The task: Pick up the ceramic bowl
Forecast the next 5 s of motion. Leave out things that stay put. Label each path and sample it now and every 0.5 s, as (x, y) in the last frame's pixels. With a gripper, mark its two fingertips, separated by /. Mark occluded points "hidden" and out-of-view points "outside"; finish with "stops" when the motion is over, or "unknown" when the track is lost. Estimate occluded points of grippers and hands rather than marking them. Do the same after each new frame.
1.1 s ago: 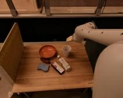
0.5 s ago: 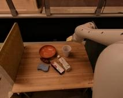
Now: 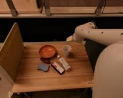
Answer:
robot's right gripper: (68, 42)/(80, 44) (68, 42)/(80, 44) (68, 42)/(80, 43) (66, 42)/(79, 42) (61, 46)/(74, 45) (58, 49)/(71, 47) (56, 51)/(68, 49) (48, 55)/(60, 55) (46, 51)/(57, 55) (47, 51)/(58, 54) (47, 50)/(58, 53)

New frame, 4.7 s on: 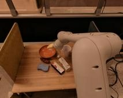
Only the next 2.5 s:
orange ceramic bowl: (48, 52) (48, 52) (48, 52) (48, 52) (47, 51) (44, 51)
robot's right gripper: (48, 50)/(59, 53) (46, 51)/(58, 54) (47, 52)/(58, 54) (46, 53)/(57, 55) (49, 54)/(55, 56) (51, 53)/(52, 54)

